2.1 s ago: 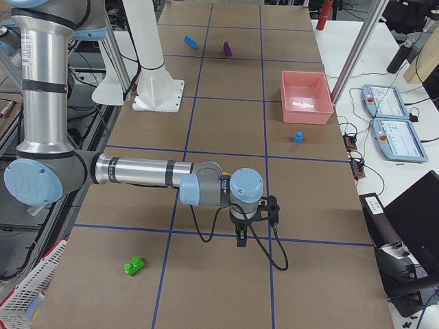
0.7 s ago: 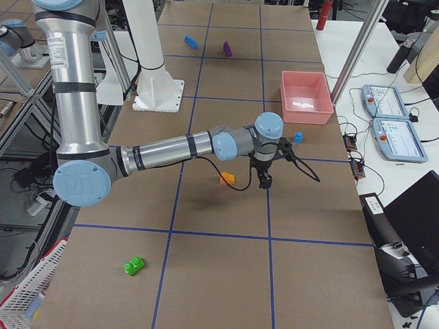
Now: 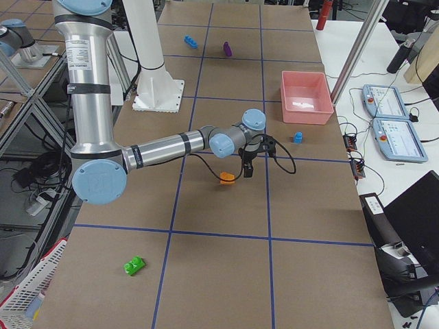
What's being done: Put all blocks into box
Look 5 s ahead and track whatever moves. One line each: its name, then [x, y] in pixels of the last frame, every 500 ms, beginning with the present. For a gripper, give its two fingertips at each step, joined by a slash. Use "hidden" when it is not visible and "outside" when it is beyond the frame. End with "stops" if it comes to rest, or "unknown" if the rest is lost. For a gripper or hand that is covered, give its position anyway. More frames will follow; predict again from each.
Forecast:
orange block: [227, 178] [227, 178] [227, 178] [230, 177] [238, 164] [248, 140] [258, 118] [266, 100] [272, 89] [274, 84] [275, 79]
robot's left gripper: outside/[246, 3] outside/[246, 3] outside/[246, 3] outside/[246, 2] outside/[246, 4] [241, 12]/[237, 17] [236, 29]/[229, 35] [234, 38]/[225, 43] [233, 42]/[224, 48] [232, 46]/[223, 52] [231, 49]/[222, 54]
robot's right gripper: [244, 159]/[247, 176] [231, 165]/[234, 182] [225, 169]/[227, 185] [223, 178]/[225, 185] [232, 166]/[233, 172] [242, 140]/[243, 146] [253, 117]/[254, 123] [260, 100]/[262, 106] [266, 87]/[268, 94] [268, 83]/[270, 89] [270, 74]/[271, 81]

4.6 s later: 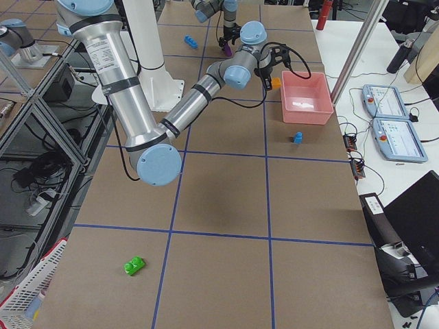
orange block: [274, 83] [275, 78] [276, 73] [283, 69] [295, 70] [304, 80] [305, 88] [301, 94] [296, 100] hidden hidden
purple block: [227, 49] [226, 48] [225, 48] [224, 47] [223, 46] [224, 44] [233, 43] [246, 44] [260, 45] [273, 51] [287, 60]
robot's left gripper: [232, 47]/[223, 52] [231, 49]/[222, 54] [227, 50]/[224, 52] [224, 49]/[221, 51] [223, 46]/[220, 48] [225, 44]/[222, 46] [232, 44]/[230, 46] [243, 41]/[242, 42] [259, 45]/[260, 45] [274, 56]/[276, 55] [289, 67]/[293, 65]
robot's right gripper: [269, 81]/[270, 88] [269, 74]/[271, 80] [270, 72]/[271, 78] [278, 68]/[280, 75] [295, 71]/[296, 76] [301, 82]/[303, 87] [301, 87]/[303, 93] [306, 75]/[311, 88] [306, 82]/[313, 96] [297, 99]/[306, 113] [292, 112]/[302, 125]

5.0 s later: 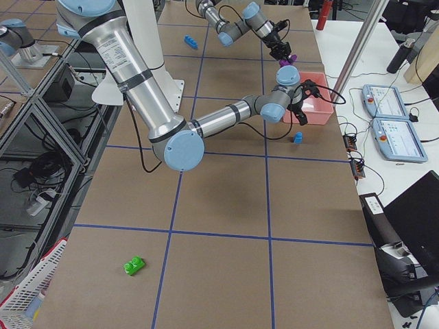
purple block: [287, 60] [297, 67] [302, 75] [303, 84] [305, 94] stops
small blue block: [298, 138] [298, 138] [298, 138] [298, 138] [298, 138] [300, 136] [303, 134] hidden hidden [308, 91] [309, 94]
robot's left gripper: [290, 67]/[294, 65] [298, 70]/[302, 69] [302, 71]/[307, 70] [299, 69]/[310, 68] [296, 67]/[309, 67] [295, 66]/[309, 66] [293, 65]/[307, 65] [278, 54]/[289, 58] [255, 41]/[260, 48] [245, 29]/[245, 39] [235, 21]/[231, 31]
robot's right gripper: [292, 113]/[302, 126] [289, 123]/[298, 136] [290, 127]/[299, 139] [295, 126]/[303, 138] [295, 131]/[304, 142] [295, 134]/[302, 143] [301, 135]/[304, 139] [313, 115]/[316, 120] [314, 94]/[316, 99] [308, 90]/[310, 95] [309, 87]/[312, 94]

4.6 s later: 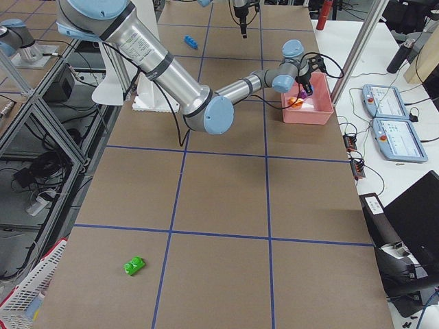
small blue block: [308, 91] [309, 94] [310, 97] stops
robot's left gripper: [243, 27]/[242, 37] [233, 21]/[229, 31] [221, 23]/[215, 32] [211, 28]/[204, 35] [206, 32]/[198, 38] [200, 33]/[193, 38] [193, 36]/[185, 41] [193, 38]/[185, 43] [193, 40]/[185, 45] [191, 41]/[185, 46] [190, 43]/[187, 45]
robot's right gripper: [308, 90]/[310, 94] [309, 86]/[312, 93] [308, 78]/[314, 91] [299, 85]/[305, 101] [281, 99]/[285, 116] [264, 112]/[268, 128] [257, 128]/[263, 144] [253, 138]/[260, 154] [251, 141]/[258, 158] [250, 145]/[257, 161] [246, 153]/[254, 171]

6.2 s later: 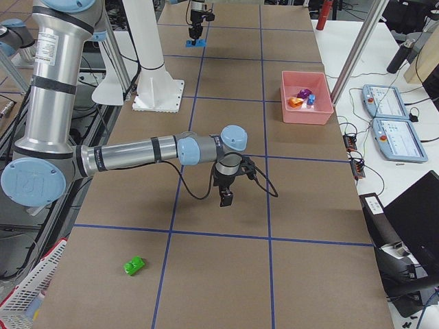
long blue block: [195, 43] [203, 45] [210, 46] [218, 46] [224, 48] [227, 49] [231, 51] [234, 52] [240, 55] [256, 62] [274, 67]
green block: [134, 265] [134, 265] [134, 265] [134, 265] [134, 265] [134, 265] [134, 263] [136, 258] [140, 253] [152, 250] [172, 243]
robot's left gripper: [195, 46]/[193, 47] [206, 49]/[204, 50] [218, 48]/[216, 48] [222, 50]/[220, 50] [222, 50]/[220, 50] [225, 51]/[223, 51] [231, 54]/[229, 54] [232, 54]/[230, 54] [239, 58]/[238, 58] [261, 69]/[263, 69] [283, 77]/[287, 75]
robot's right gripper: [217, 186]/[224, 205] [193, 207]/[203, 225] [163, 233]/[173, 252] [140, 248]/[148, 268] [134, 250]/[142, 272] [130, 253]/[137, 273] [132, 258]/[136, 270] [137, 256]/[140, 264] [138, 248]/[140, 256] [156, 244]/[157, 253] [181, 241]/[183, 251]

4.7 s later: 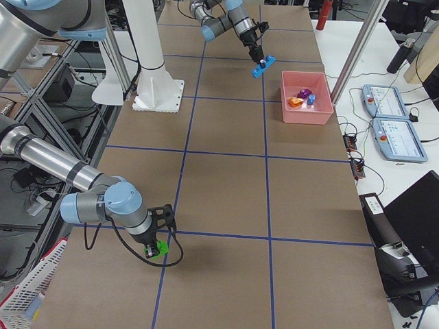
long blue block: [263, 66] [282, 68] [301, 69] [310, 78] [314, 89] [318, 100] stops
green block: [157, 249] [185, 239] [213, 229] [243, 204] [274, 173] [305, 142] [311, 118] [311, 94] [309, 88] [305, 97] [303, 103]
robot's left gripper: [272, 73]/[275, 72] [292, 76]/[296, 74] [304, 71]/[309, 69] [296, 73]/[308, 72] [287, 69]/[302, 70] [287, 54]/[299, 59] [285, 42]/[293, 50] [275, 36]/[279, 44] [266, 35]/[269, 43] [262, 34]/[264, 41] [256, 27]/[257, 35]
robot's right gripper: [168, 244]/[170, 253] [192, 235]/[194, 244] [212, 223]/[215, 232] [237, 214]/[241, 223] [279, 181]/[284, 189] [305, 137]/[310, 144] [313, 107]/[317, 113] [310, 86]/[314, 91] [308, 77]/[311, 81] [307, 80]/[309, 84] [305, 74]/[311, 84]

